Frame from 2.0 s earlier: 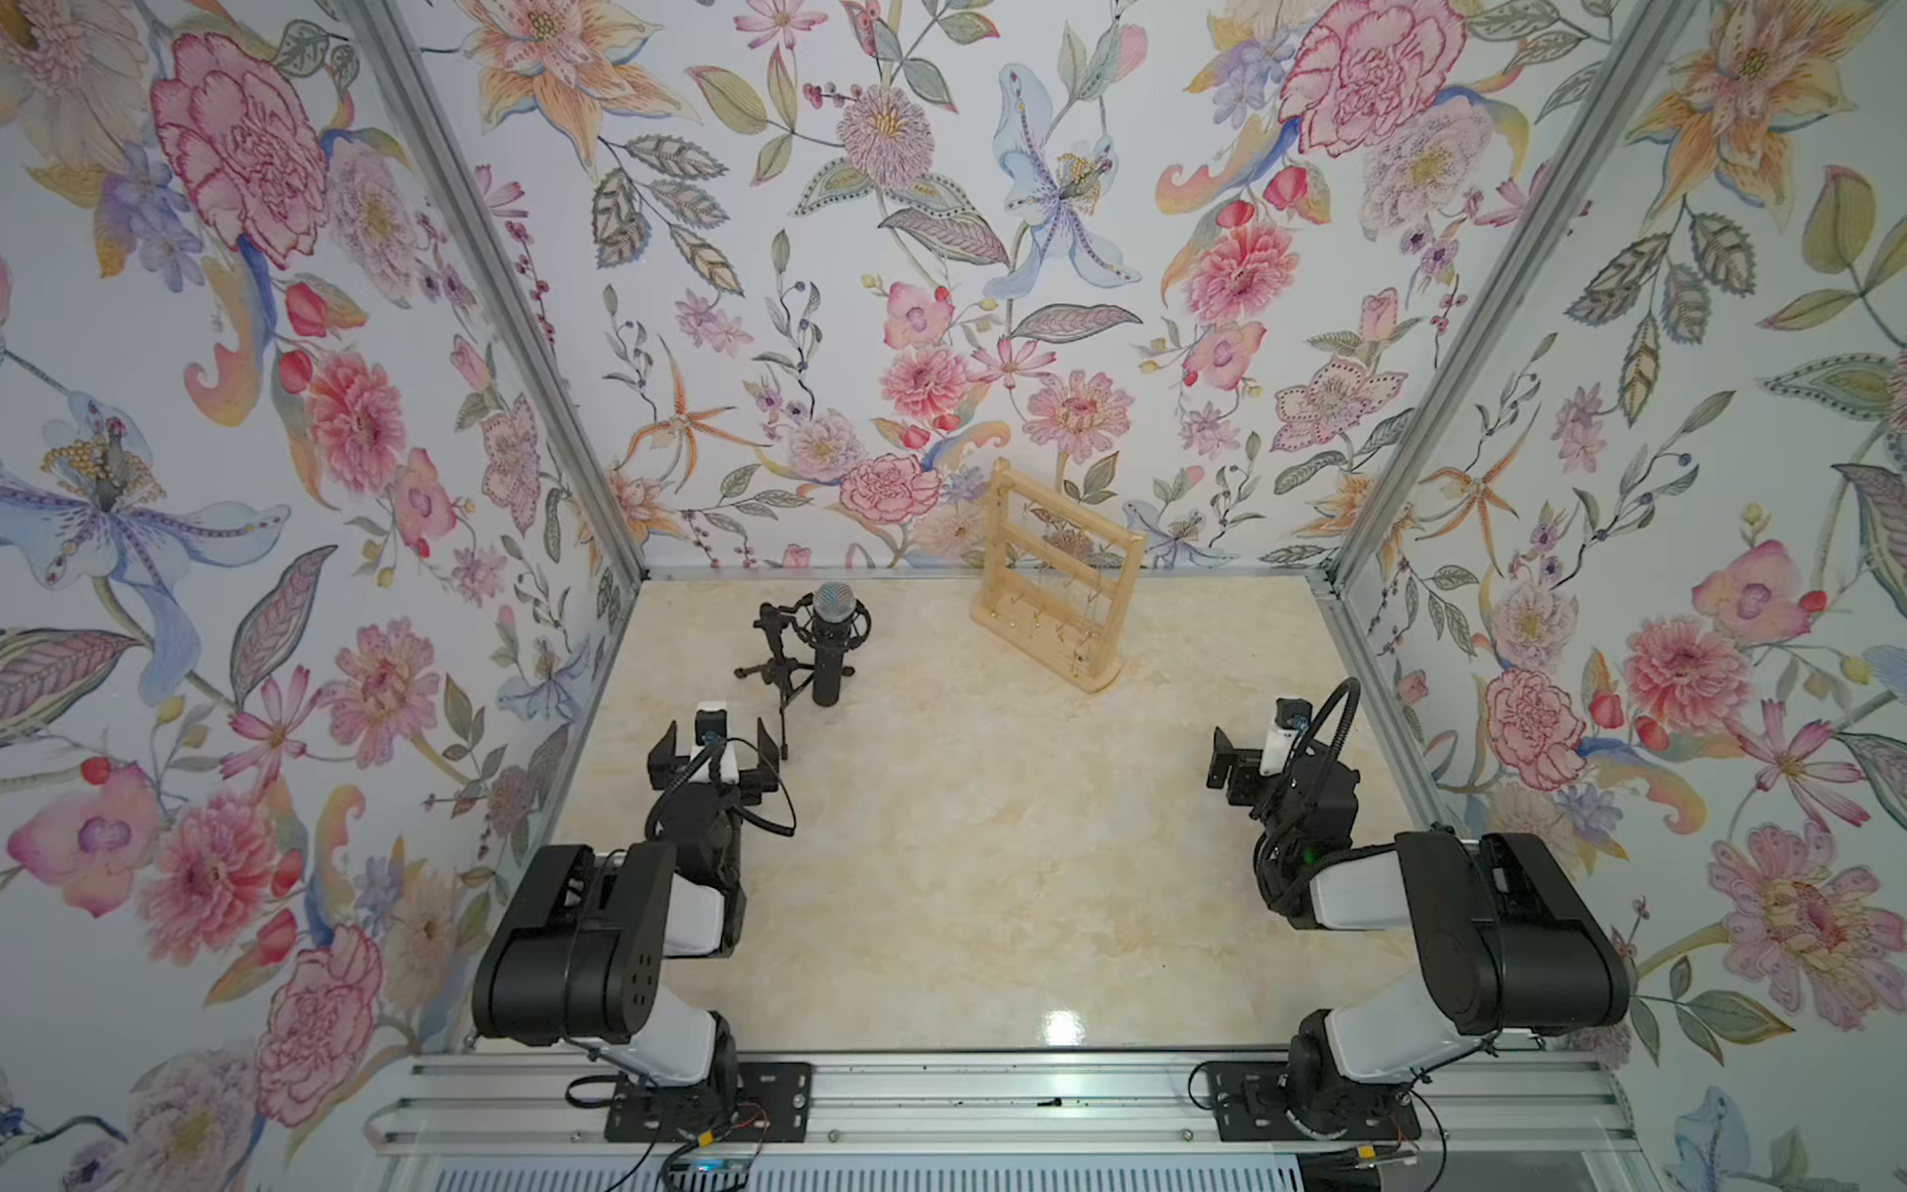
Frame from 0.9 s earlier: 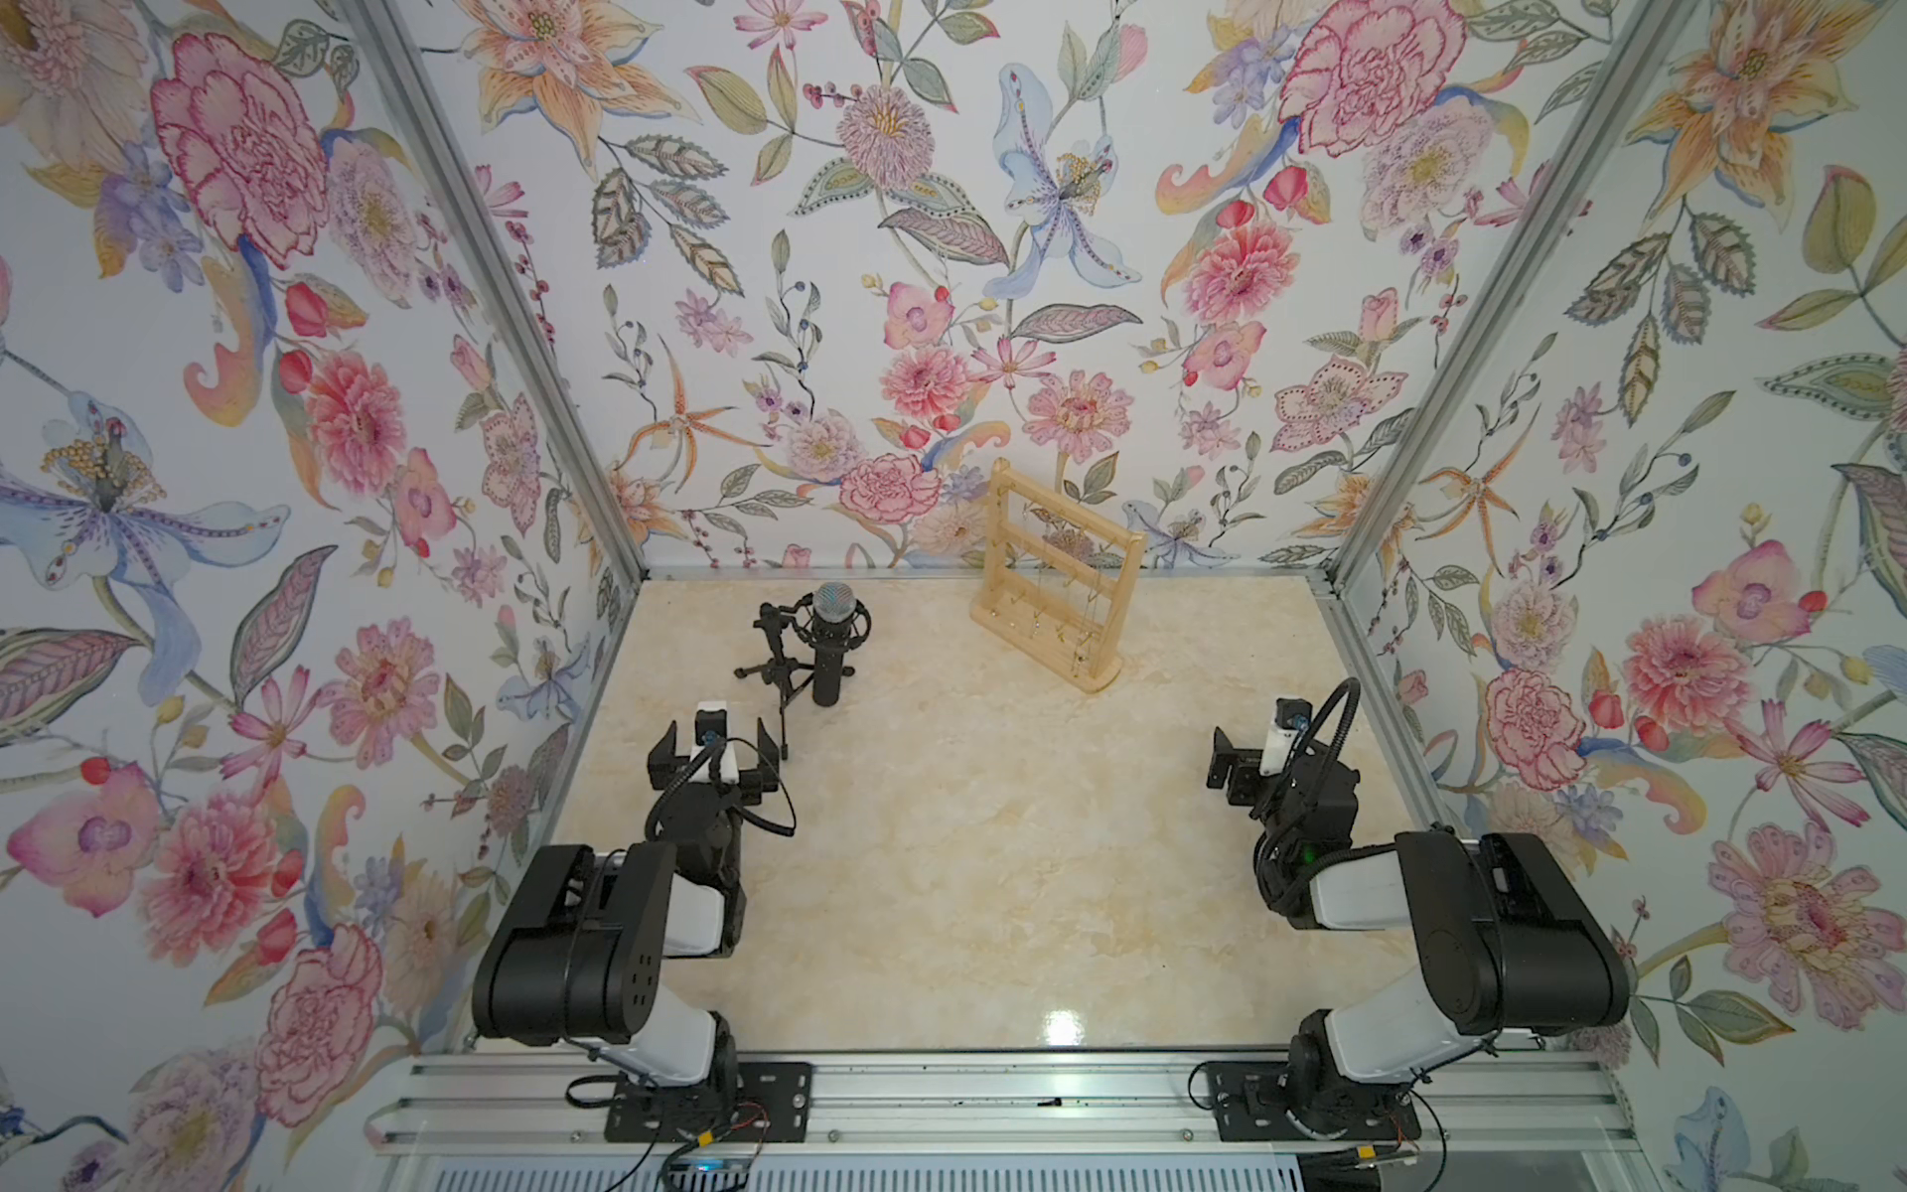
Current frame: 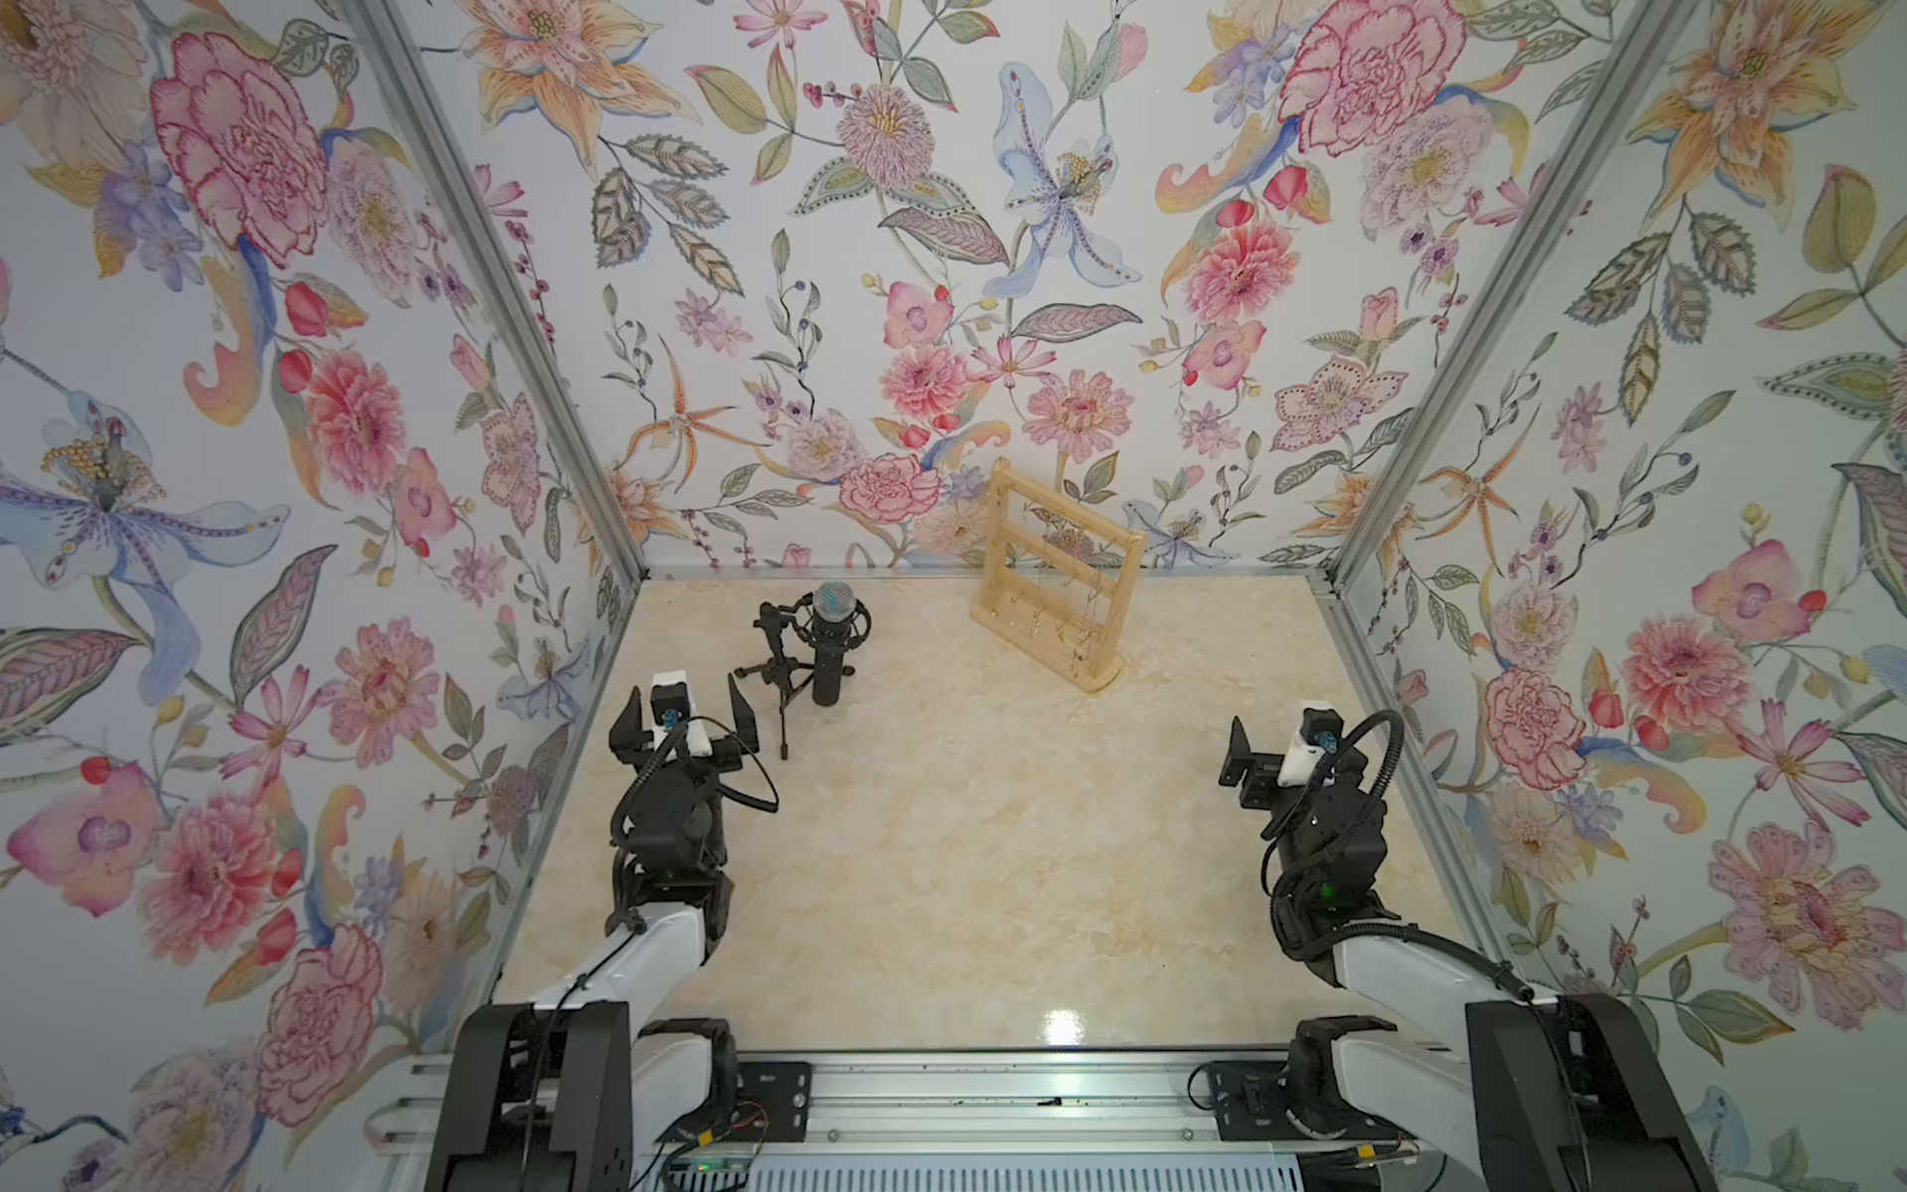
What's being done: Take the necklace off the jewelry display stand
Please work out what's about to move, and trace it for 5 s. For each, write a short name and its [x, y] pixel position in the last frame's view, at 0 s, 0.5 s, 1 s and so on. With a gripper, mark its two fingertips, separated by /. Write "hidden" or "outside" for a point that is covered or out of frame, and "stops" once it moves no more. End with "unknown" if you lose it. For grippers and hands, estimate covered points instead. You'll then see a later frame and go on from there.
robot's left gripper: [641, 690]/[730, 678] [600, 638]/[690, 608] [650, 630]/[738, 611] [813, 620]/[896, 641] [822, 670]/[900, 695] stops
robot's right gripper: [1238, 722]/[1321, 727] [1311, 730]/[1390, 761] [1312, 739]/[1377, 782] [1204, 634]/[1254, 647] [1130, 601]/[1159, 604] [1120, 580]/[1149, 583] [1108, 574]/[1139, 577] [1116, 563]/[1142, 566] [1114, 565]/[1134, 566] [1108, 563]/[1131, 562] [1121, 577]/[1153, 577]

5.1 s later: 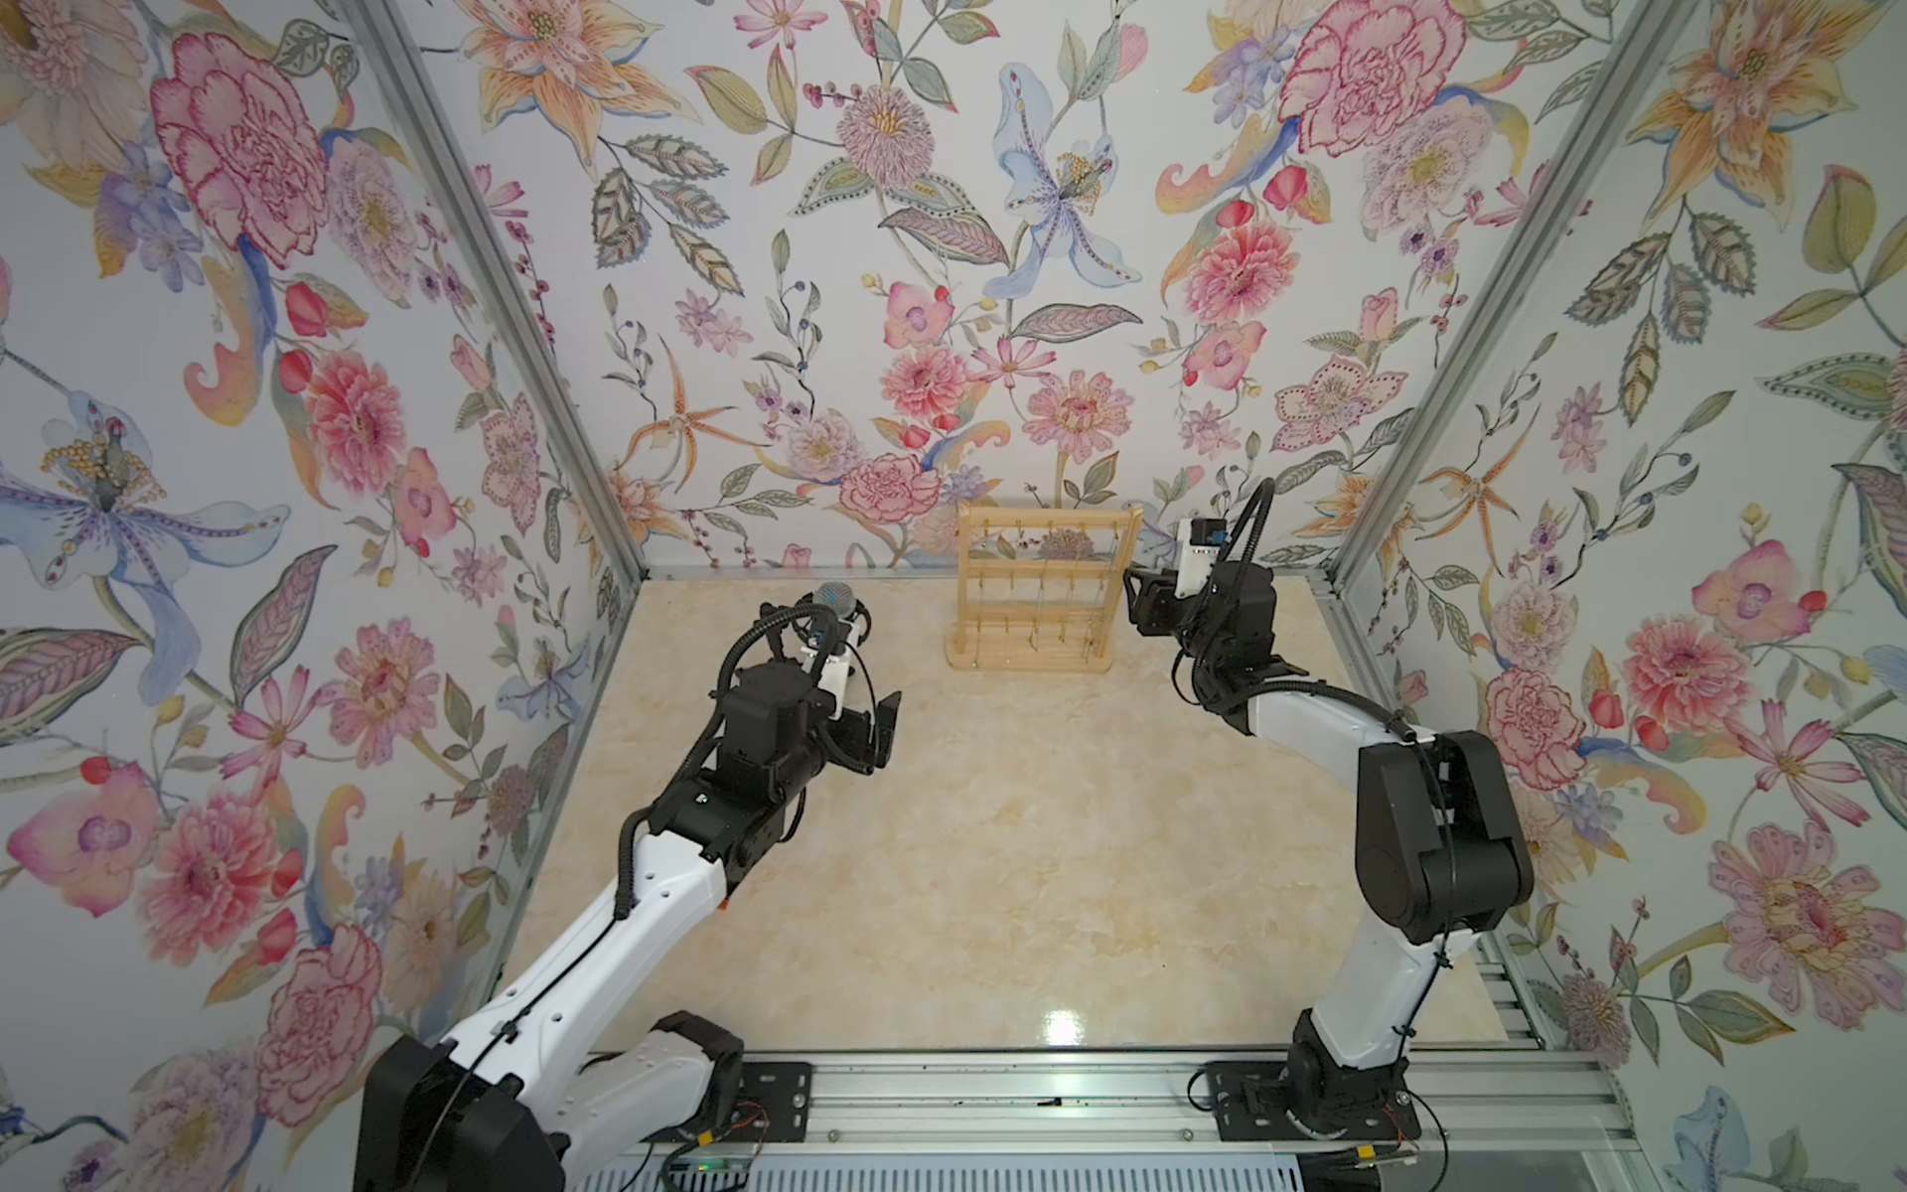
robot's left gripper: [821, 671]/[899, 698] [807, 668]/[887, 692] [803, 637]/[886, 657] [886, 557]/[969, 570] [923, 496]/[1002, 498] [928, 532]/[1003, 548] stops
robot's right gripper: [1126, 572]/[1161, 572] [1212, 582]/[1257, 589] [1205, 648]/[1238, 647] [1181, 623]/[1203, 622] [1128, 572]/[1146, 572] [1114, 555]/[1130, 554] [1106, 557]/[1121, 556] stops

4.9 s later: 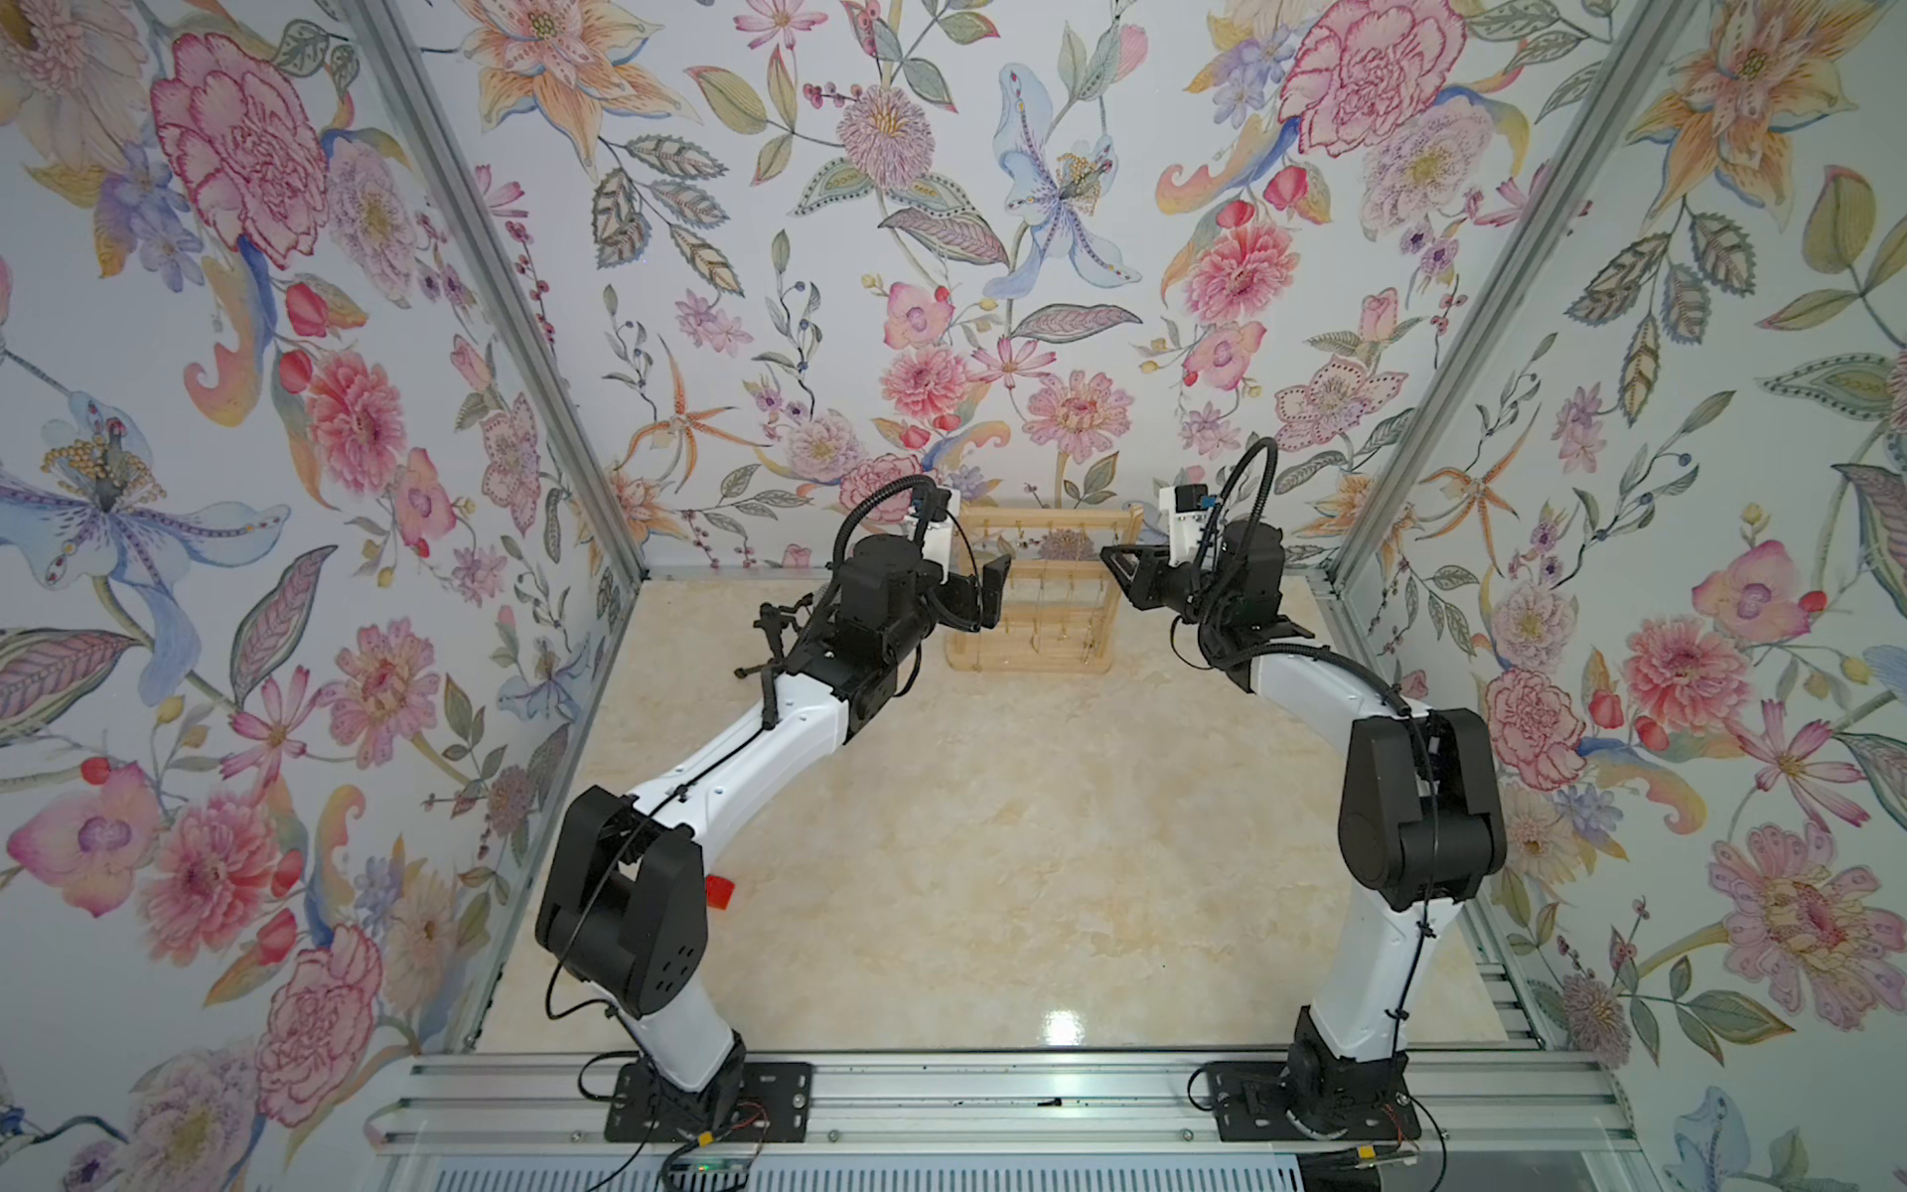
thin chain necklace: [1093, 608] [1093, 608] [1093, 608] [1088, 608] [1091, 599] [1093, 593] [1105, 578] [1126, 600] [1148, 626] [1153, 668] [1153, 677]
robot's left gripper: [932, 538]/[1006, 559] [933, 538]/[1007, 559] [933, 538]/[1007, 559] [933, 539]/[1008, 560] [933, 541]/[1007, 563] [934, 544]/[1008, 565] [935, 544]/[1009, 567] [955, 546]/[1024, 579] [1039, 569]/[1096, 631] [1078, 625]/[1120, 695] [1118, 672]/[1145, 736]
robot's right gripper: [1102, 551]/[1112, 550] [1104, 553]/[1110, 552] [1105, 555]/[1107, 555] [1099, 554]/[1100, 554] [1104, 543]/[1104, 542] [1106, 535]/[1107, 535] [1120, 504]/[1121, 504] [1147, 504]/[1148, 504] [1169, 553]/[1170, 553] [1179, 593]/[1179, 592] [1169, 618]/[1170, 617]

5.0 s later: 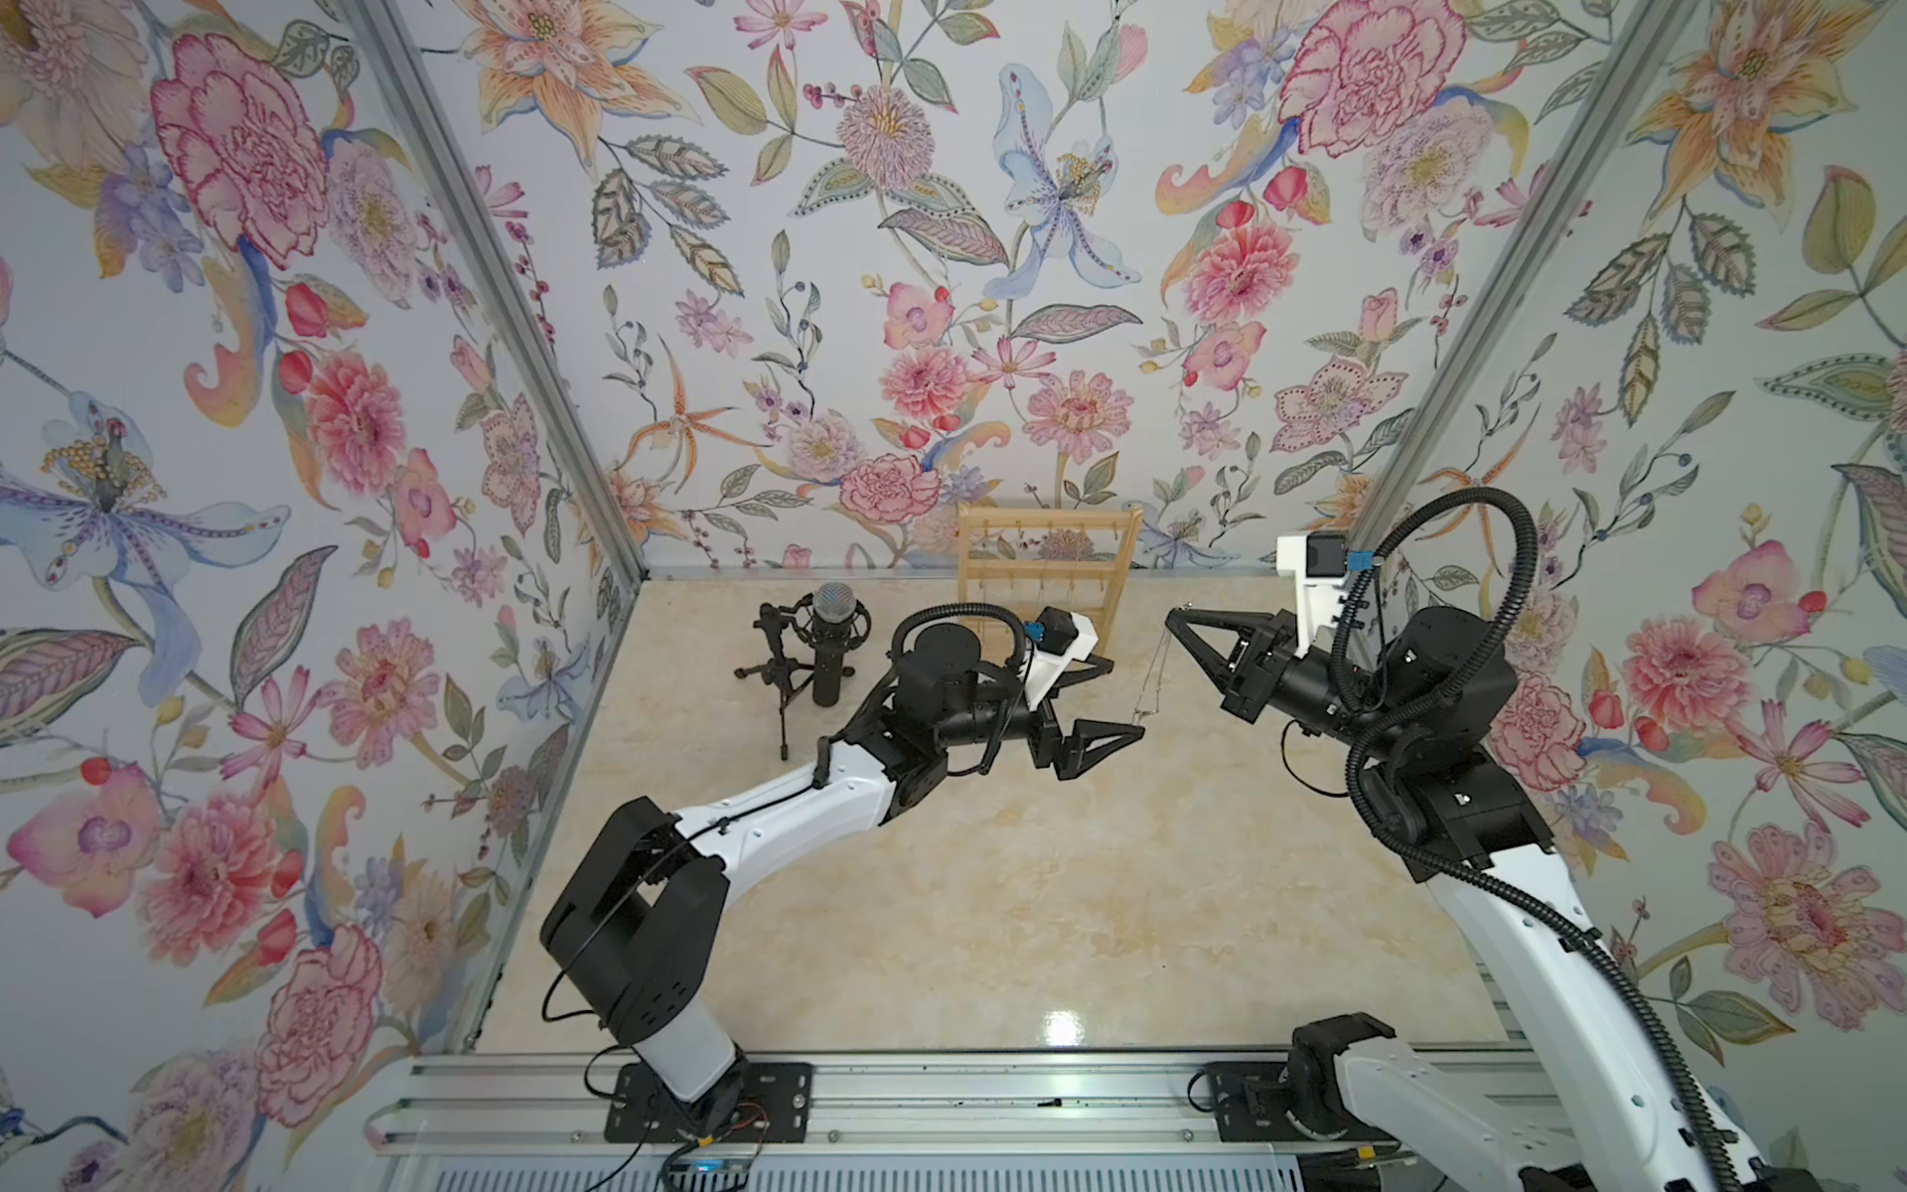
thin chain necklace: [1153, 676] [1144, 682] [1141, 682] [1138, 682] [1138, 682] [1135, 685] [1127, 694] [1068, 728] [1016, 772] [988, 817] [959, 858]
robot's left gripper: [1115, 668]/[1143, 733] [1138, 679]/[1162, 739] [1144, 685]/[1162, 729] [1147, 688]/[1162, 722] [1149, 697]/[1159, 720] [1151, 715]/[1152, 717] [1140, 725]/[1141, 727] [1089, 752]/[1090, 754] [1030, 814]/[1032, 816] [1001, 849]/[1003, 850] [970, 899]/[971, 900]
robot's right gripper: [1170, 616]/[1170, 616] [1160, 626]/[1160, 625] [1153, 628]/[1154, 628] [1150, 632]/[1150, 631] [1150, 632]/[1150, 631] [1148, 636]/[1149, 636] [1140, 648]/[1140, 647] [1075, 678]/[1076, 678] [1030, 713]/[1031, 712] [997, 757]/[997, 756] [973, 801]/[974, 800]

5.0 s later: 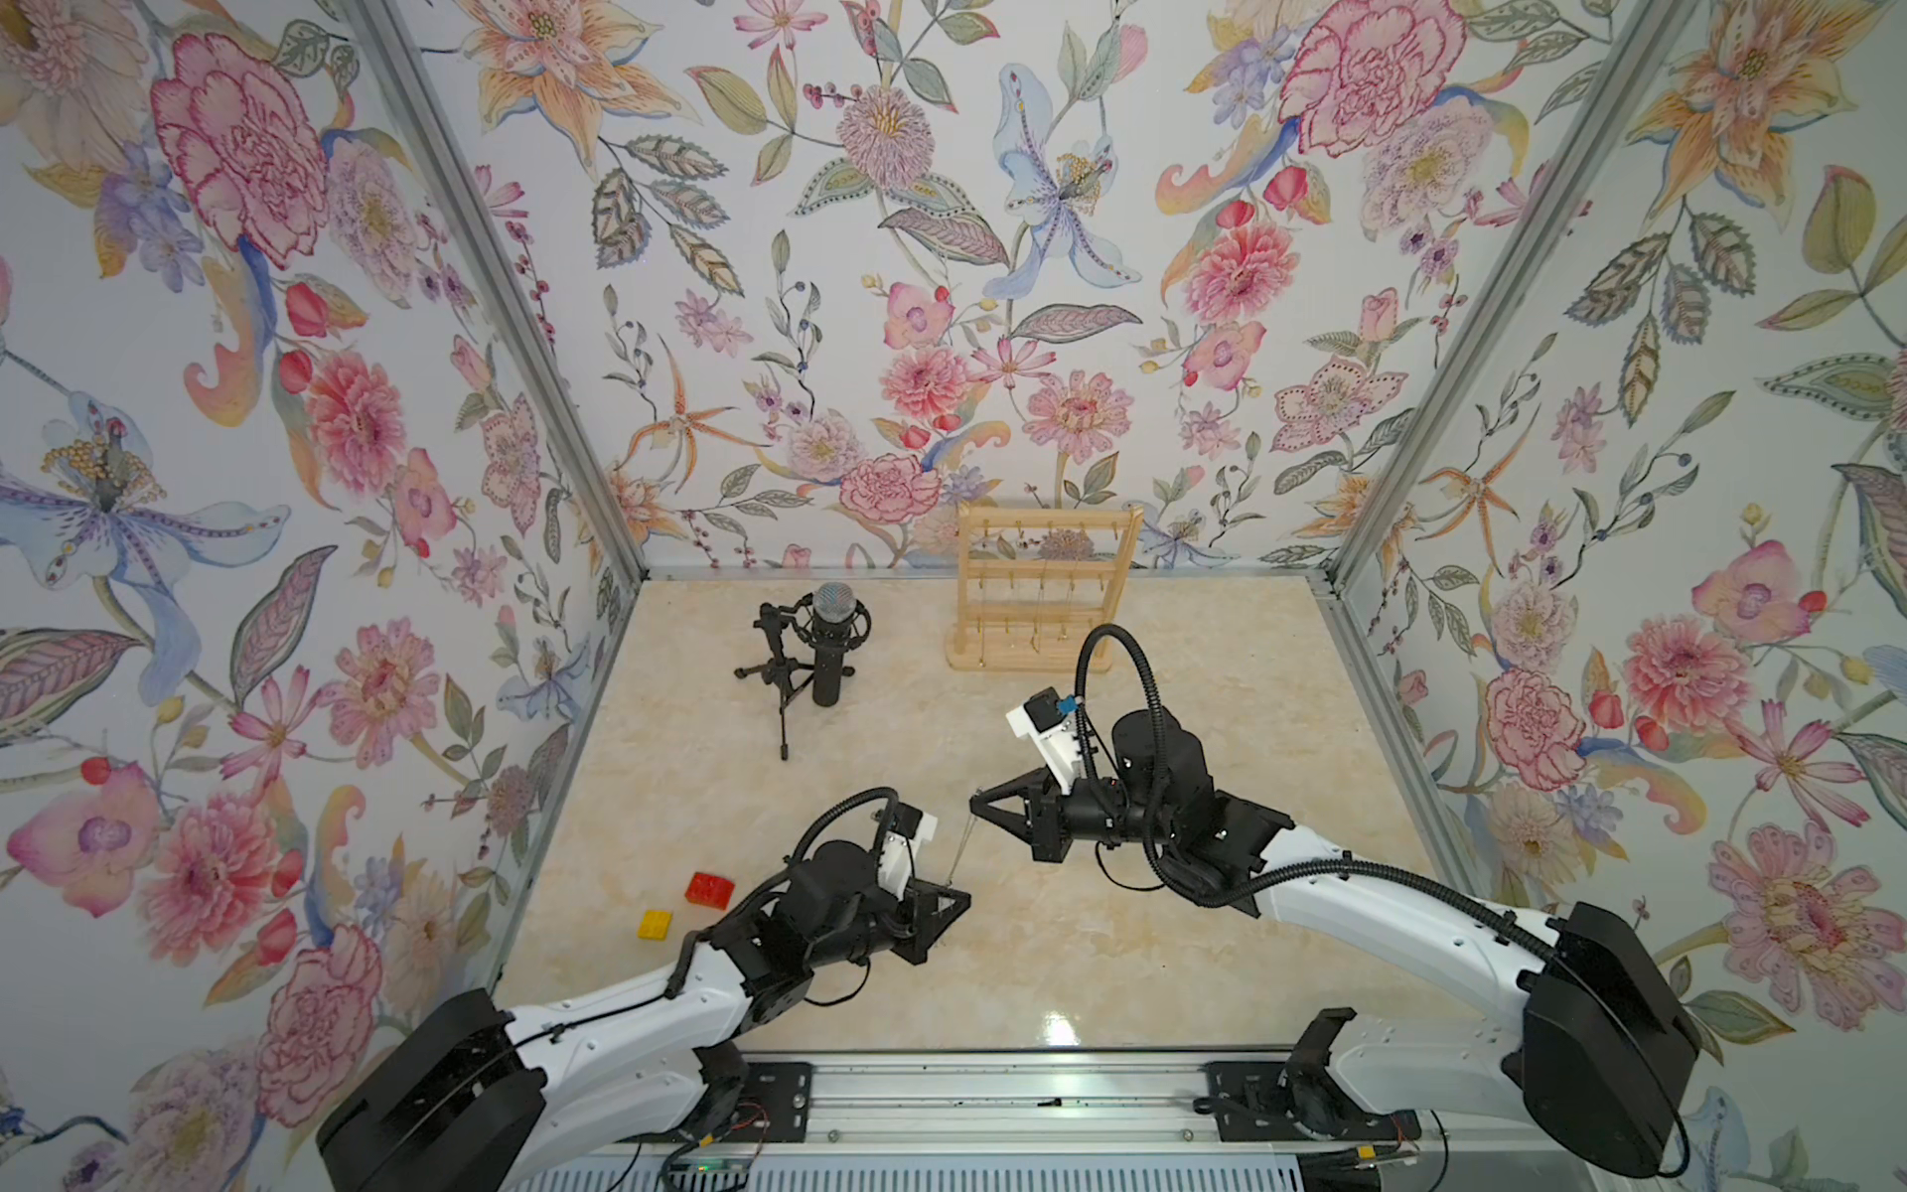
thin chain necklace: [957, 861] [936, 897] stops
robot's left gripper: [968, 902]/[969, 903] [947, 945]/[948, 945] [932, 956]/[933, 956] [936, 938]/[938, 938] [934, 929]/[940, 931] [918, 915]/[944, 921] [916, 925]/[927, 929] [941, 914]/[943, 915] [935, 923]/[937, 924] [939, 928]/[941, 929] [940, 943]/[941, 944]
robot's right gripper: [972, 803]/[973, 803] [951, 832]/[952, 832] [946, 841]/[946, 840] [944, 819]/[945, 819] stops

